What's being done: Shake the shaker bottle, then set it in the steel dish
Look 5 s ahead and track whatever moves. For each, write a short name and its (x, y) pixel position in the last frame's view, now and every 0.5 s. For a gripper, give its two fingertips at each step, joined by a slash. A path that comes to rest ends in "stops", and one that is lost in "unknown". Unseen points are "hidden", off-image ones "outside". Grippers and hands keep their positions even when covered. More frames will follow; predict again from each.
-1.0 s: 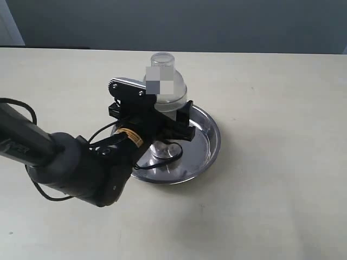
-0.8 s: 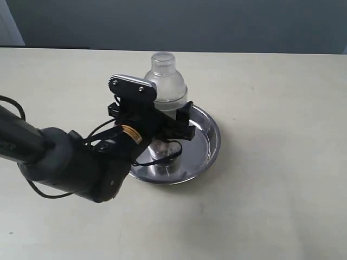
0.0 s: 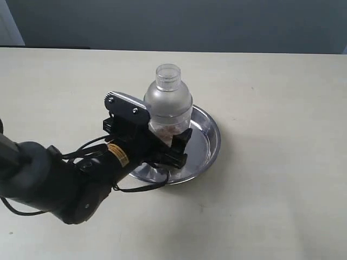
robot's left gripper: (151, 113)/(191, 131) (134, 108)/(176, 129) (116, 114)/(116, 115) (65, 84)/(65, 84) (12, 101)/(12, 102) outside outside outside outside stops

